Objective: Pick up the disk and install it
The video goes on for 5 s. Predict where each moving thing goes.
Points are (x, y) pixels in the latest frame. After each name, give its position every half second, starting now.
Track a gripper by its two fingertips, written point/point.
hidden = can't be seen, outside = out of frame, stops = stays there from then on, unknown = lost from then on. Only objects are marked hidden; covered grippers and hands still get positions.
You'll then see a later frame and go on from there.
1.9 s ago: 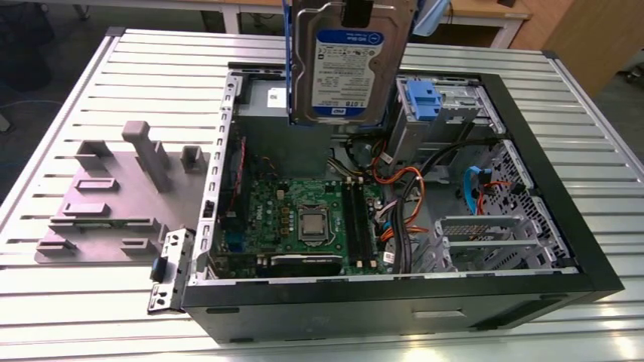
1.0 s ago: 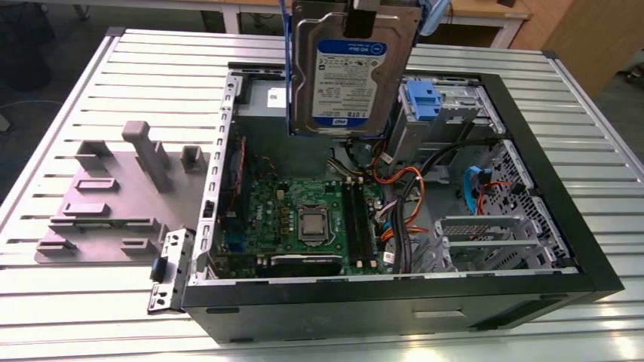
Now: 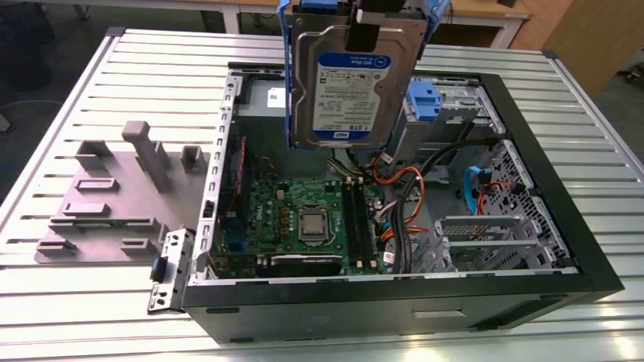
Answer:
hard disk in blue caddy: (350, 79) (352, 87) (353, 93) (354, 99) (354, 99) (355, 100) (359, 100) (362, 100) (366, 100) (369, 101) (372, 101)
black robot gripper: (360, 50)/(358, 34) (362, 58)/(360, 42) (363, 66)/(361, 49) (365, 73)/(363, 56) (365, 74)/(363, 57) (366, 74)/(364, 57) (370, 75)/(368, 58) (374, 75)/(372, 58) (378, 75)/(376, 58) (382, 75)/(379, 58) (386, 75)/(383, 58)

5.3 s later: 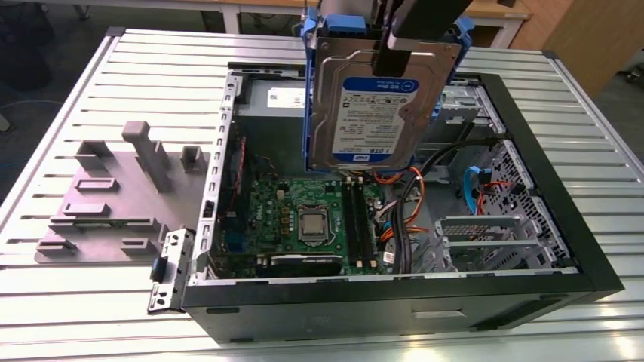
hard disk in blue caddy: (374, 101) (378, 101) (381, 101) (385, 101) (387, 102) (391, 102) (402, 103) (414, 104) (416, 105) (418, 108) (421, 113)
black robot gripper: (388, 75)/(385, 58) (392, 76)/(389, 59) (396, 76)/(392, 59) (400, 76)/(396, 59) (402, 76)/(398, 59) (407, 76)/(403, 59) (420, 77)/(415, 60) (432, 79)/(427, 62) (434, 81)/(429, 64) (436, 84)/(431, 67) (439, 90)/(434, 72)

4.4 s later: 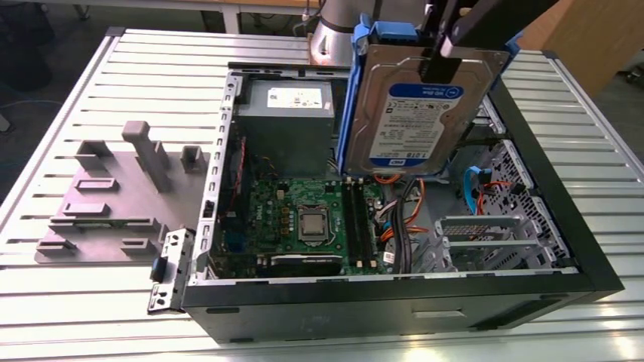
hard disk in blue caddy: (418, 107) (420, 112) (422, 117) (421, 120) (421, 123) (421, 127) (420, 130) (419, 135) (418, 138) (418, 139) (419, 144)
black robot gripper: (436, 82)/(431, 65) (439, 89)/(434, 71) (441, 94)/(436, 76) (440, 98)/(435, 80) (440, 102)/(435, 84) (440, 107)/(435, 88) (439, 110)/(434, 92) (438, 115)/(433, 97) (437, 120)/(432, 102) (437, 122)/(432, 104) (438, 128)/(433, 109)

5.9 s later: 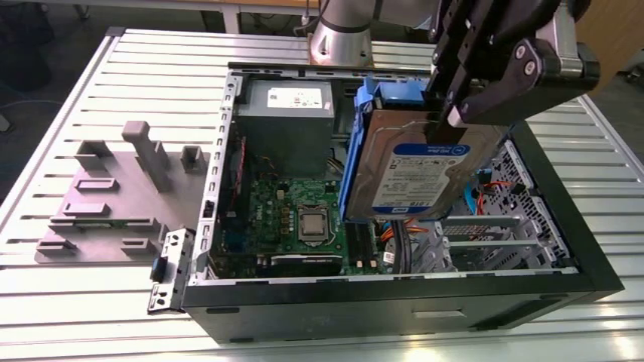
hard disk in blue caddy: (422, 158) (426, 164) (437, 166) (454, 167) (470, 167) (486, 167) (503, 168) (519, 168) (530, 169) (539, 171) (544, 173)
black robot gripper: (442, 143)/(437, 124) (447, 149)/(442, 130) (460, 152)/(454, 133) (478, 153)/(471, 134) (497, 153)/(489, 134) (515, 154)/(507, 135) (534, 154)/(525, 135) (553, 155)/(543, 136) (565, 157)/(555, 137) (576, 159)/(565, 140) (582, 161)/(571, 142)

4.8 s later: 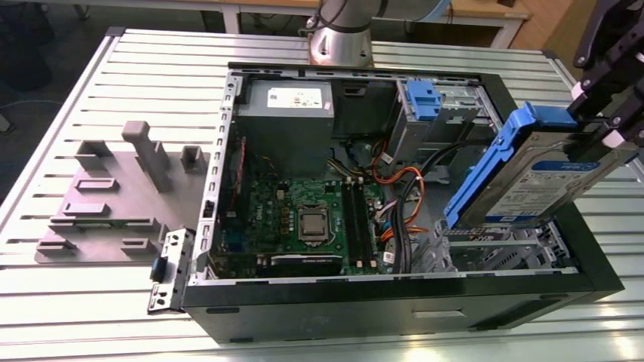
hard disk in blue caddy: (544, 172) (543, 175) (542, 177) (541, 180) (539, 182) (538, 183) (535, 185) (531, 189) (525, 194) (520, 199) (515, 204)
black robot gripper: (583, 160)/(572, 141) (581, 163)/(570, 144) (580, 166)/(569, 147) (578, 169)/(567, 150) (576, 172)/(565, 153) (573, 173)/(562, 154) (570, 176)/(559, 156) (565, 180)/(554, 161) (557, 186)/(547, 167) (550, 192)/(541, 174) (543, 197)/(534, 180)

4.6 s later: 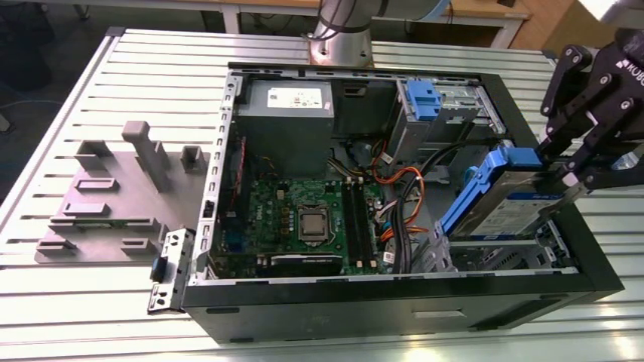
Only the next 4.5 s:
hard disk in blue caddy: (519, 200) (514, 205) (509, 209) (504, 213) (499, 217) (495, 222) (490, 227) (487, 230) (484, 232) (481, 235)
black robot gripper: (548, 193)/(539, 175) (542, 198)/(533, 181) (534, 203)/(526, 186) (528, 208)/(520, 191) (523, 212)/(515, 196) (517, 218)/(510, 202) (512, 223)/(505, 207) (508, 226)/(501, 211) (505, 229)/(498, 214) (502, 232)/(495, 217)

